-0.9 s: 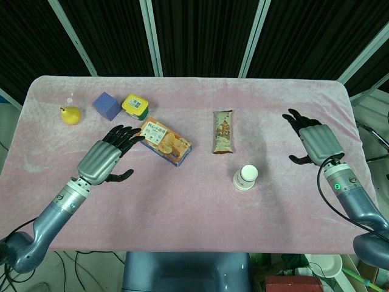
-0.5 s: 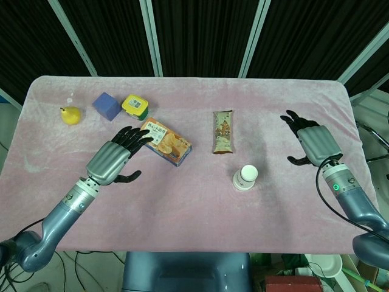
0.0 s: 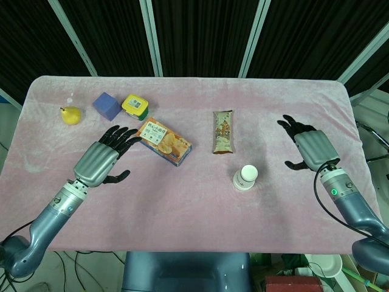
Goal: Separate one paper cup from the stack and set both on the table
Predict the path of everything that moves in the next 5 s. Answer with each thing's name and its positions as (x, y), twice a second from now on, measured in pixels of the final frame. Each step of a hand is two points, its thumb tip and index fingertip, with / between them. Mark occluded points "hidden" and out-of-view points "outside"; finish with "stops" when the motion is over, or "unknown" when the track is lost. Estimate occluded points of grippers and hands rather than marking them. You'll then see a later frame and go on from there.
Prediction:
stack of white paper cups: (246, 178) (246, 178) (246, 178) (246, 178) (246, 178) (246, 178) (244, 178) (246, 168) (244, 154) (227, 148) (210, 154)
white paper cup: (244, 179) (244, 179) (244, 179) (244, 179) (244, 179) (244, 179) (243, 179) (244, 169) (240, 155) (223, 149) (206, 155)
left robot hand: (129, 171)/(142, 139) (80, 190)/(83, 156) (64, 195)/(62, 161) (56, 196)/(53, 163) (56, 195)/(52, 162) (55, 195)/(51, 161) (54, 195)/(50, 161) (74, 190)/(74, 156) (119, 169)/(125, 138) (155, 156)/(163, 131) (175, 156)/(182, 137)
right robot hand: (285, 162)/(278, 121) (275, 187)/(265, 148) (261, 187)/(248, 150) (250, 188)/(236, 154) (245, 190)/(231, 160) (242, 188)/(231, 165) (241, 185)/(233, 170) (244, 174)/(240, 160) (246, 155)/(241, 143) (232, 144)/(227, 135) (214, 150)/(210, 141)

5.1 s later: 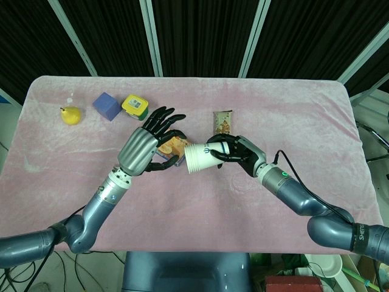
stack of white paper cups: (207, 156) (204, 157) (204, 158) (203, 159) (206, 158) (215, 158) (231, 153) (250, 160) (252, 177) (250, 183) (250, 187)
white paper cup: (202, 156) (200, 158) (200, 159) (199, 160) (199, 159) (196, 159) (169, 154) (134, 161) (103, 174) (104, 175) (96, 182)
left robot hand: (178, 156)/(185, 138) (184, 158)/(191, 145) (184, 155)/(189, 146) (184, 157)/(191, 147) (184, 156)/(190, 146) (181, 153)/(185, 145) (166, 148)/(169, 142) (134, 154)/(137, 150) (104, 165)/(106, 162) (104, 167)/(107, 164) (105, 163)/(111, 158)
right robot hand: (210, 151)/(207, 143) (208, 153)/(205, 144) (208, 154)/(205, 145) (208, 154)/(204, 146) (210, 154)/(206, 145) (216, 155)/(213, 146) (231, 150)/(229, 141) (248, 162)/(245, 150) (249, 184)/(244, 171) (245, 192)/(239, 179) (247, 196)/(235, 171)

